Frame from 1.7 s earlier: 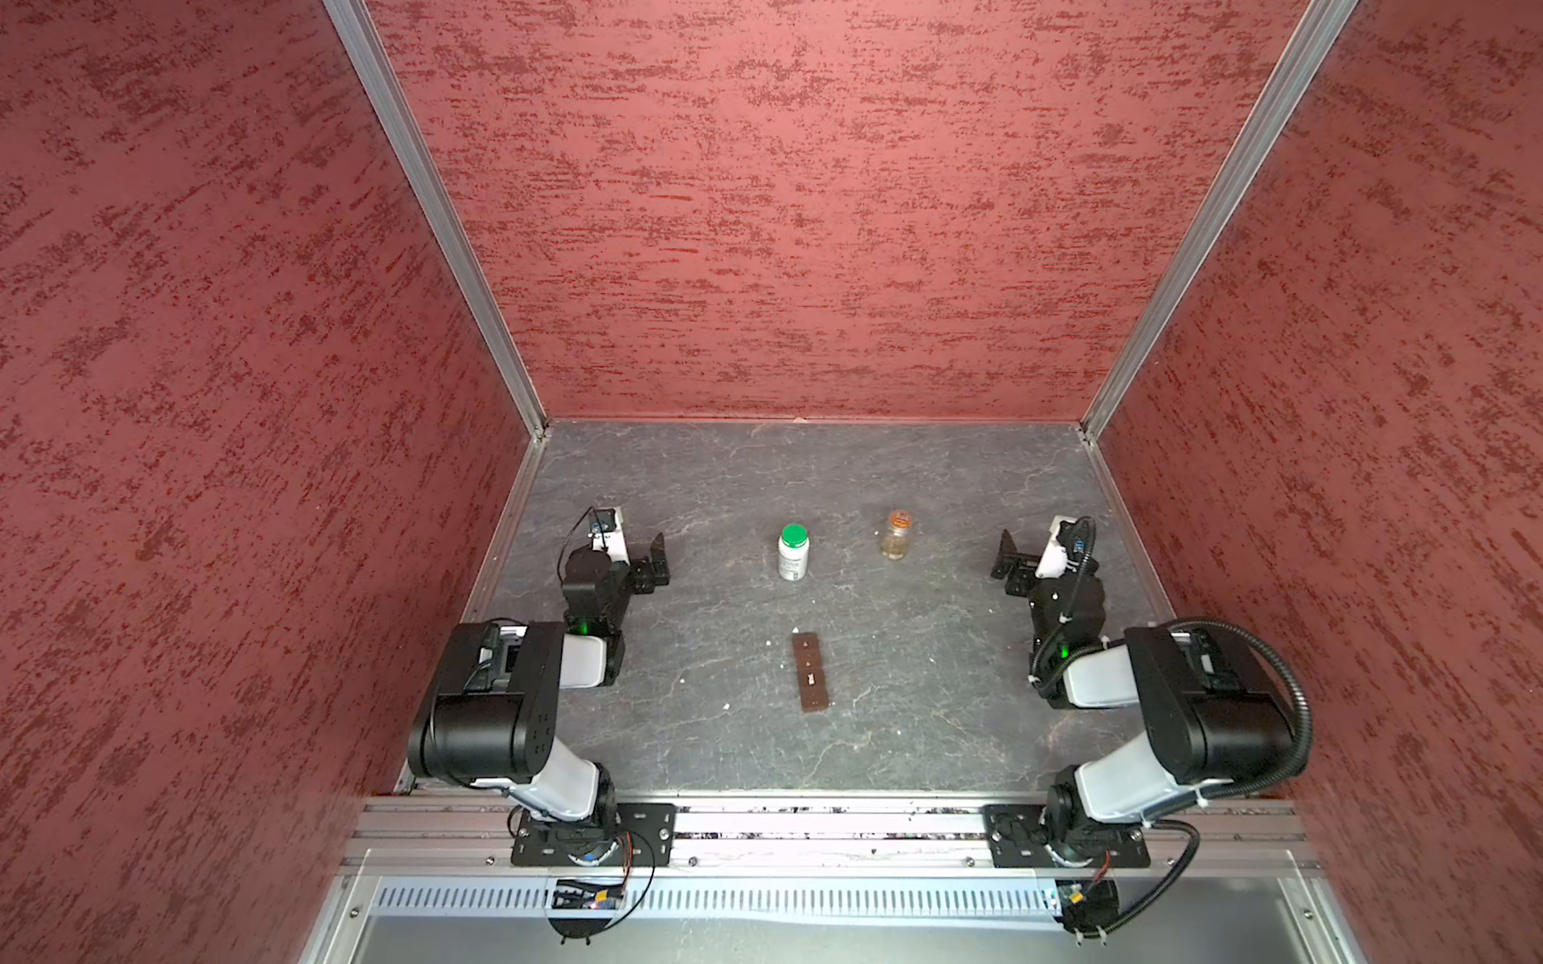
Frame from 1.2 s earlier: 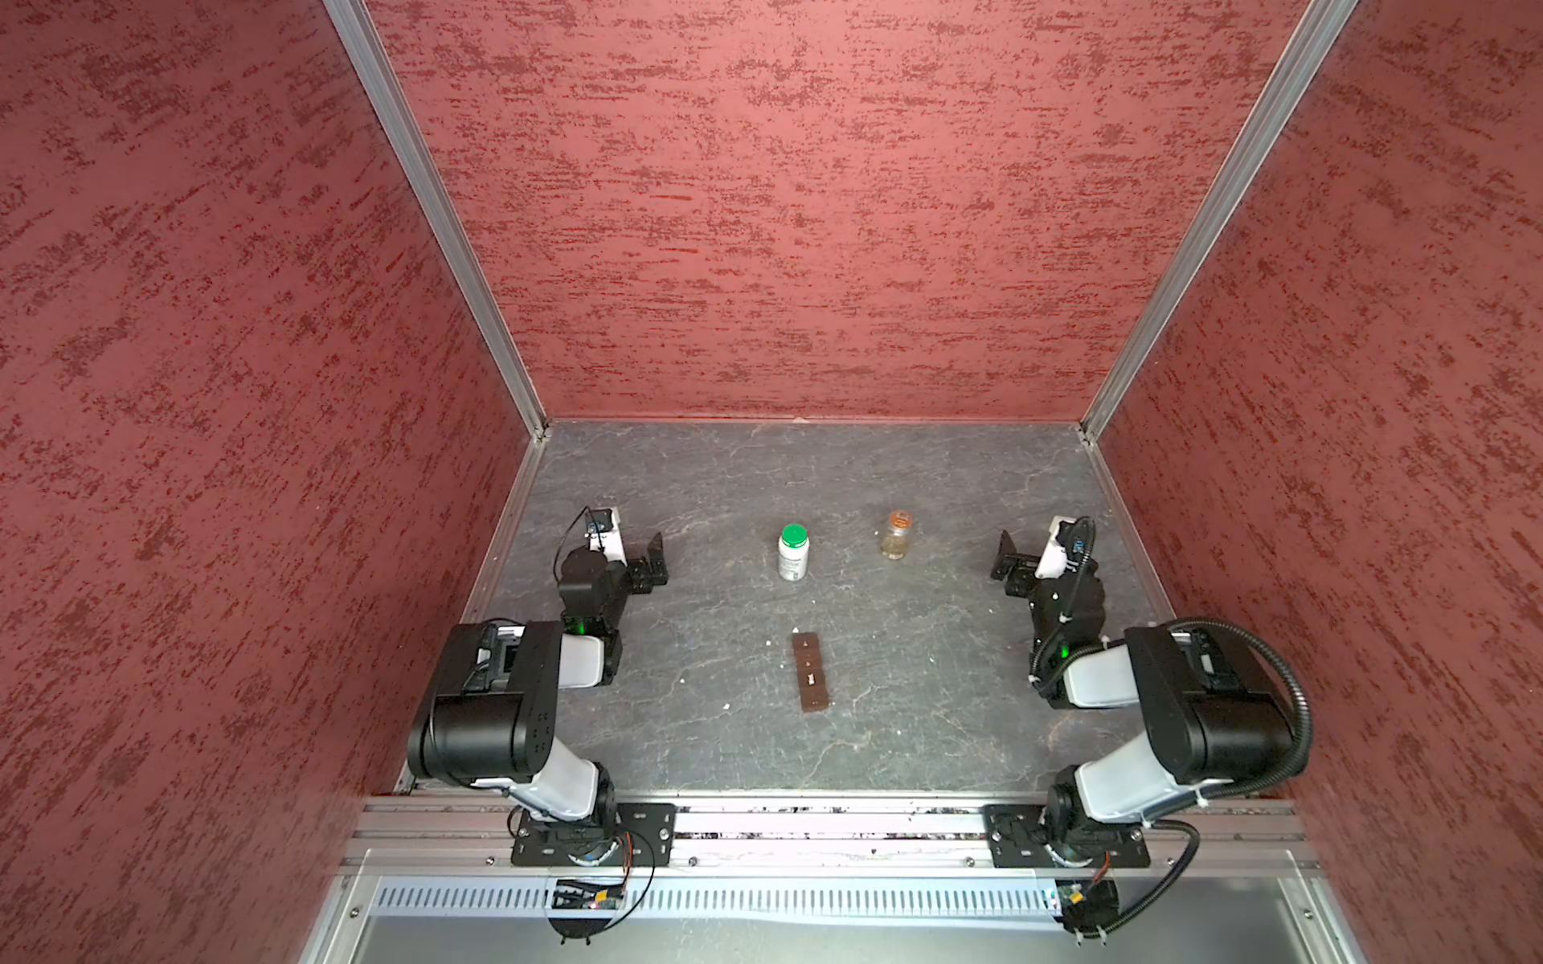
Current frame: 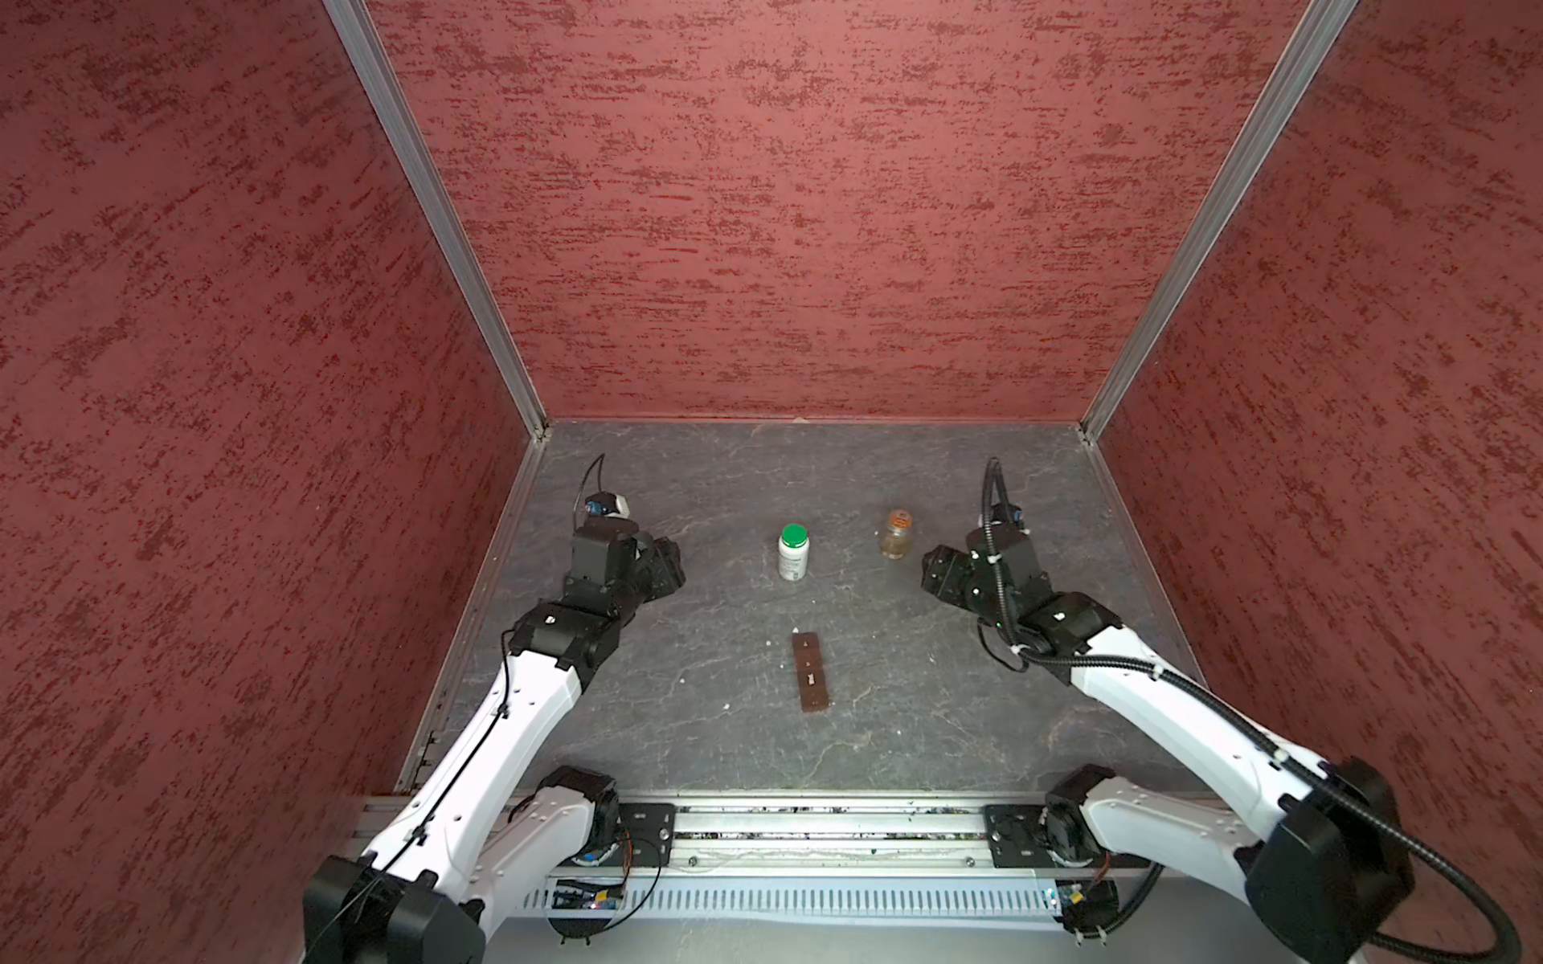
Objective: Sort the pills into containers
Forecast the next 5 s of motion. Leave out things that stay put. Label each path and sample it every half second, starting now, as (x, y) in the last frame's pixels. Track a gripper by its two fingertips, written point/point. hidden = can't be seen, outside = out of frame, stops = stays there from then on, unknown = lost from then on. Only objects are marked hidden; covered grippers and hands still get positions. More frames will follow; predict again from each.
brown pill organizer: (810, 670) hidden hidden hidden hidden hidden (834, 617) stops
robot's left gripper: (636, 560)/(675, 547) (669, 641)/(707, 627) (673, 660)/(712, 644) (675, 663)/(714, 646) (676, 663)/(716, 647) (692, 653)/(729, 639) (746, 626)/(777, 617) (802, 612)/(829, 606) (821, 616)/(847, 610) stops
robot's right gripper: (926, 557)/(970, 574) (838, 658)/(887, 658) (788, 702)/(840, 694) (790, 702)/(835, 695) (797, 699)/(829, 693) (805, 699)/(829, 694) (818, 658)/(842, 655) (832, 644)/(856, 641) (830, 642)/(853, 638) (825, 646)/(848, 642) (817, 649)/(853, 642)

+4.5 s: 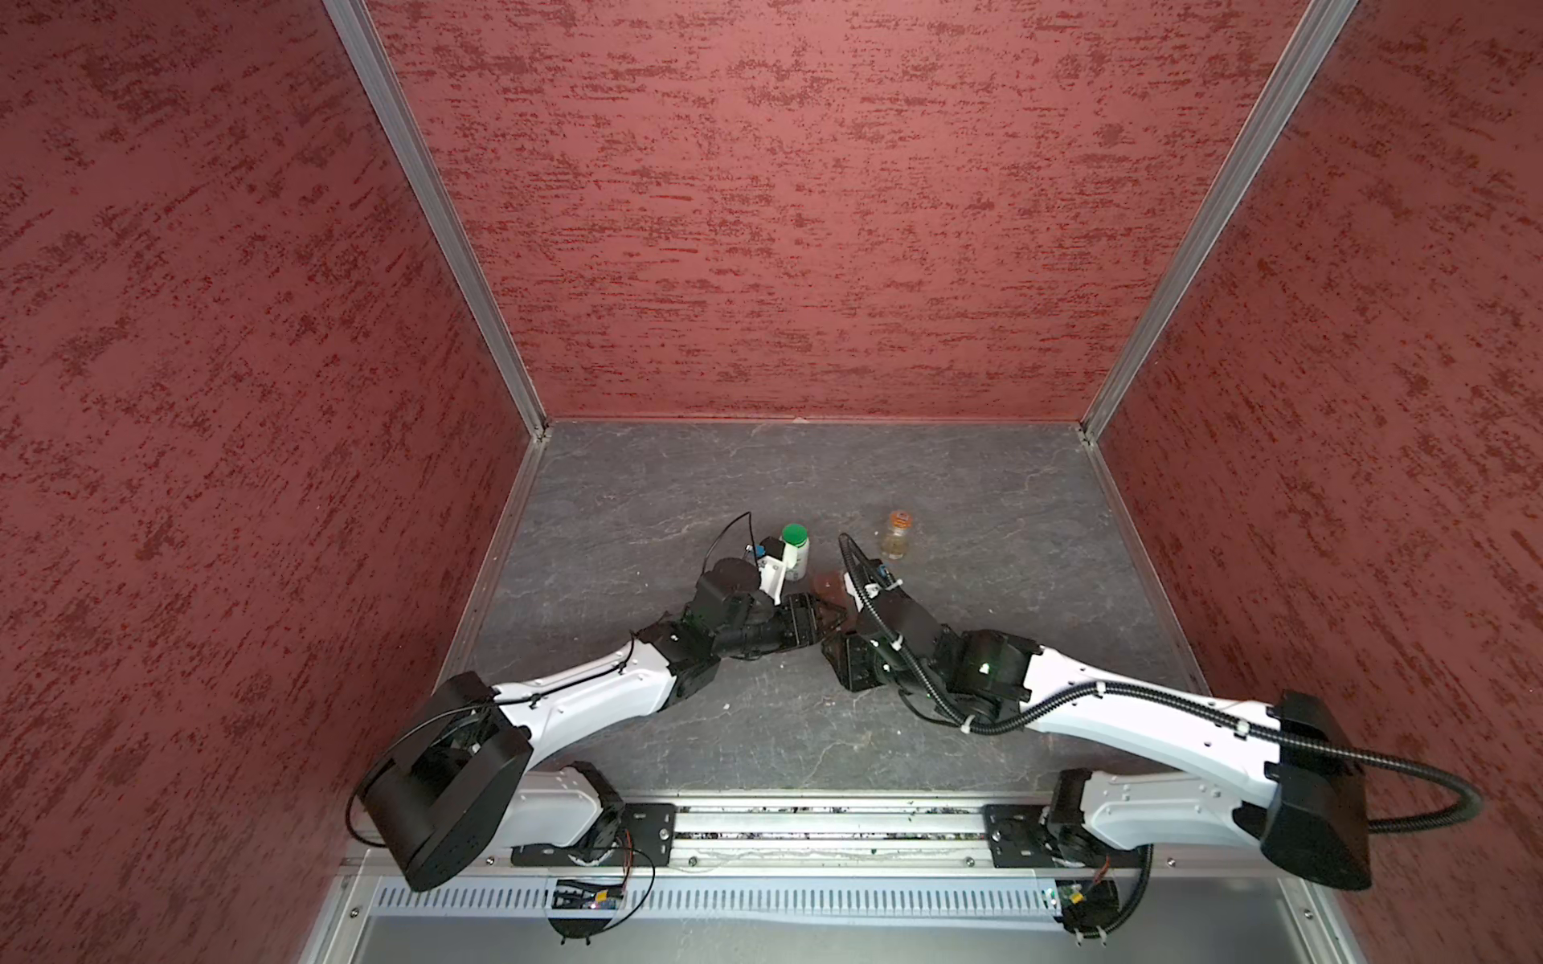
robot's right gripper: (825, 646)/(848, 642) (817, 649)/(854, 642) (820, 647)/(855, 641) (820, 652)/(843, 648) (825, 652)/(841, 650) (822, 652)/(838, 650) (798, 659)/(813, 655) (790, 667)/(804, 663) (813, 650)/(837, 643) (875, 628)/(903, 627) (891, 639)/(920, 641)

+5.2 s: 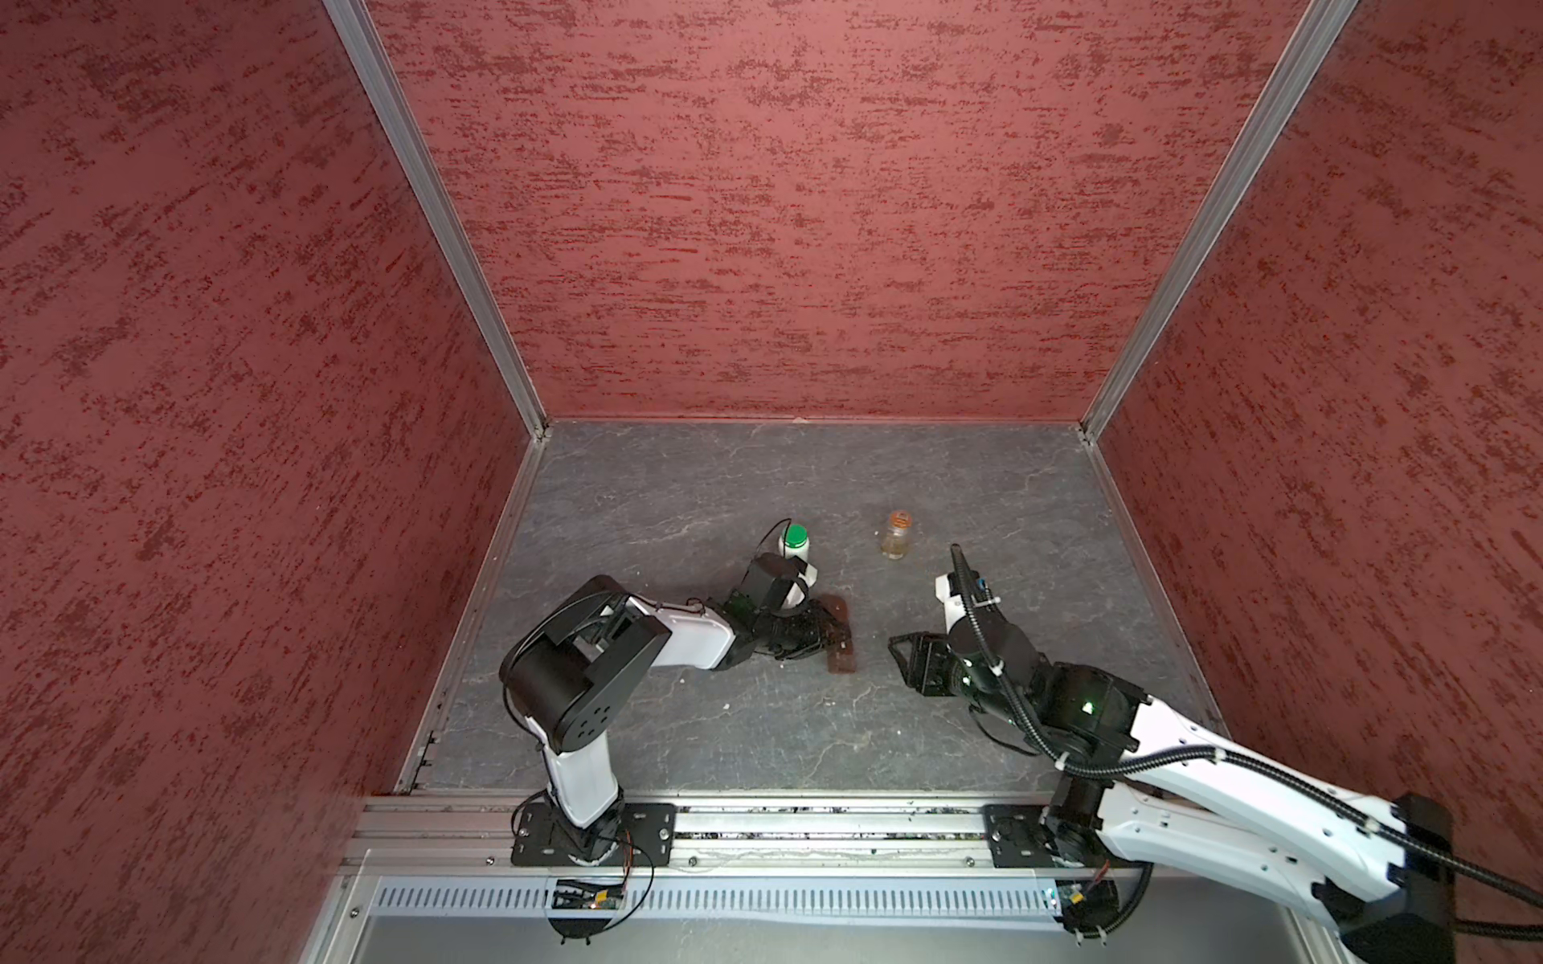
robot's left gripper: (839, 639)/(849, 635) (834, 645)/(844, 641) (831, 647)/(845, 642) (825, 645)/(847, 639) (806, 650)/(837, 643) (770, 620)/(803, 615) (692, 599)/(726, 590) (673, 614)/(707, 603) stops
robot's right gripper: (890, 644)/(919, 645) (889, 644)/(917, 645) (889, 643)/(918, 645) (889, 643)/(918, 645) (887, 645)/(917, 647) (887, 631)/(915, 633) (836, 571)/(876, 572) (805, 528)/(839, 506) (799, 541)/(819, 512) (792, 548)/(805, 522) (788, 549)/(799, 527)

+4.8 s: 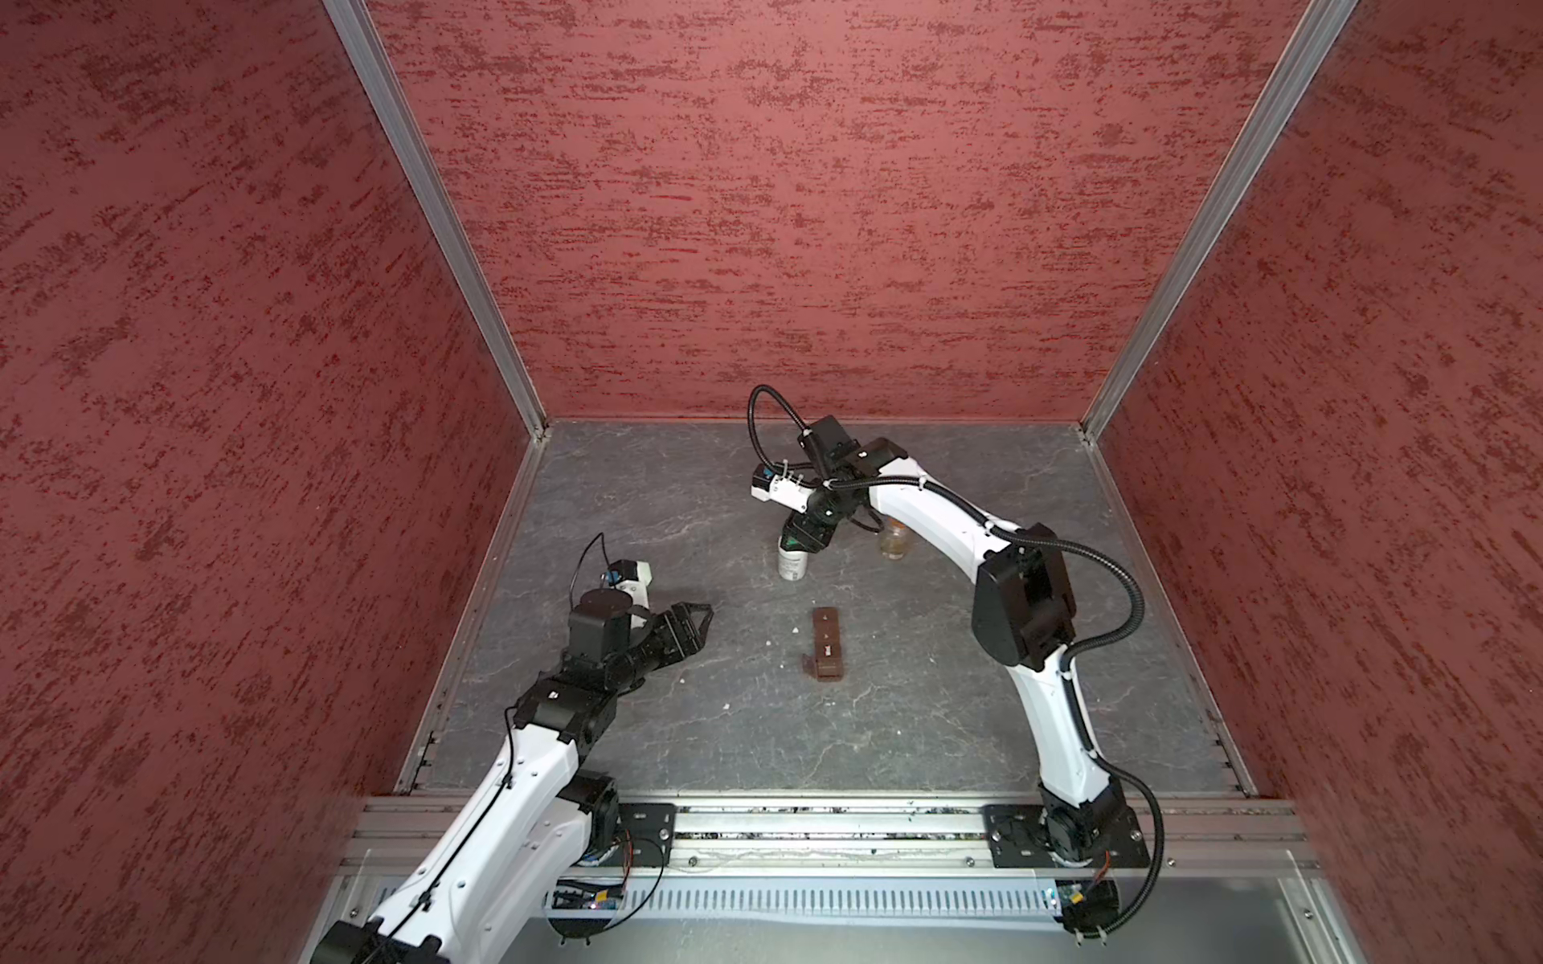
white pill bottle with green cap: (793, 552) (793, 552) (793, 552) (793, 552) (812, 539) (842, 558) (858, 588) (861, 602) (859, 608) (857, 610) (849, 619)
robot's left gripper: (675, 623)/(711, 610) (677, 622)/(712, 609) (678, 621)/(712, 608) (678, 619)/(713, 607) (692, 595)/(726, 592) (767, 578)/(800, 608) (818, 580)/(845, 634) (847, 592)/(866, 648) (859, 593)/(873, 636) (860, 597)/(871, 631) (848, 608)/(859, 641)
robot's right gripper: (788, 544)/(798, 523) (788, 547)/(798, 529) (788, 549)/(800, 529) (791, 554)/(802, 535) (799, 529)/(821, 519) (844, 539)/(869, 539) (864, 578)/(887, 582) (863, 591)/(885, 596) stops

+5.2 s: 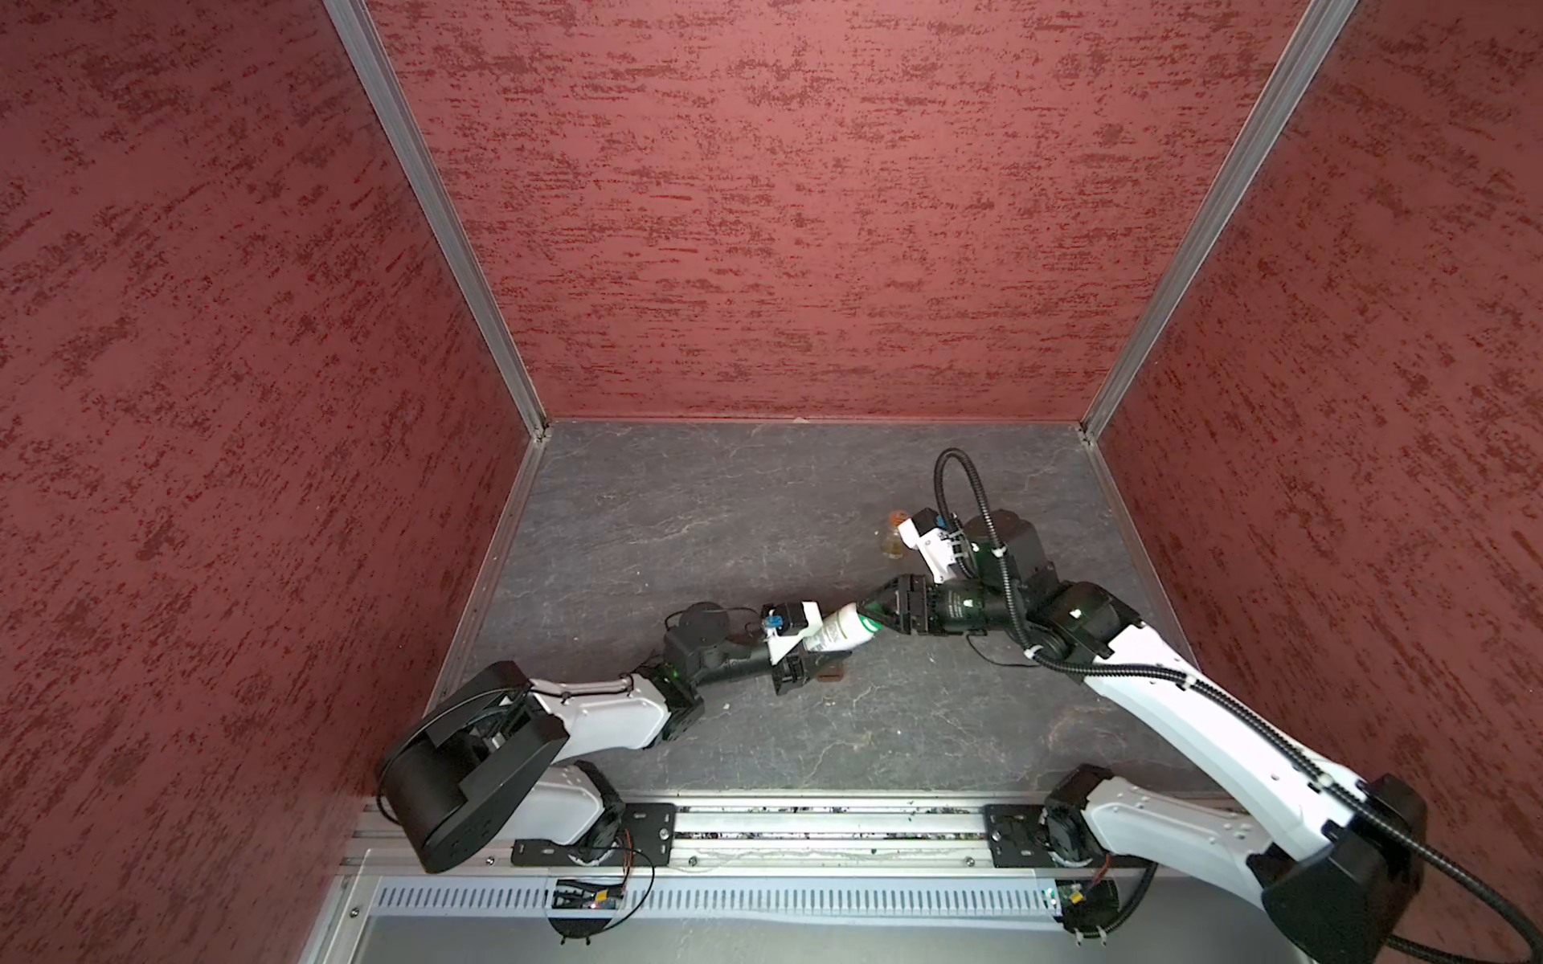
robot's right gripper: (857, 608)/(879, 610) (855, 623)/(870, 624) (859, 626)/(873, 626) (861, 621)/(880, 618) (861, 618)/(881, 614) (861, 616)/(881, 611) (872, 622)/(899, 620) (856, 622)/(871, 624) (851, 620)/(861, 622) (851, 626)/(862, 628) (854, 638)/(864, 638)

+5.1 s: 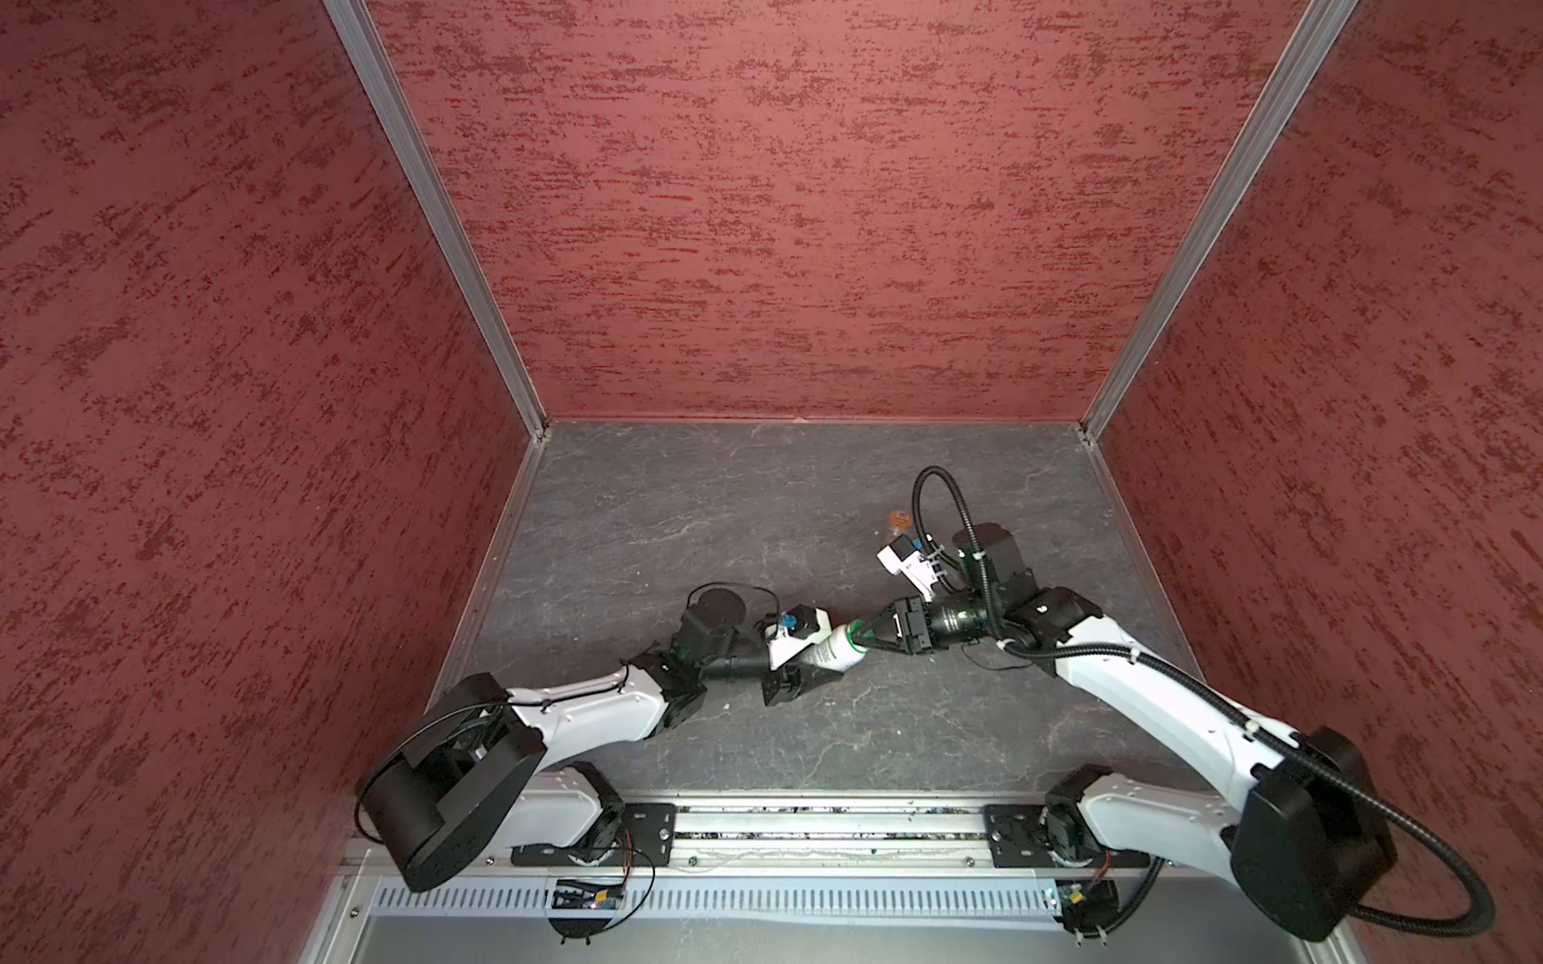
robot's left gripper: (833, 642)/(841, 674) (834, 643)/(841, 675) (834, 637)/(842, 668) (821, 640)/(832, 670) (823, 639)/(835, 670) (821, 645)/(832, 675) (824, 643)/(836, 672) (812, 649)/(826, 678) (802, 662)/(817, 690) stops
robot's right gripper: (853, 638)/(864, 639) (853, 635)/(862, 635) (859, 628)/(873, 625) (876, 632)/(892, 628) (879, 626)/(892, 624) (867, 626)/(878, 625) (855, 623)/(865, 620) (847, 639)/(858, 635) stops

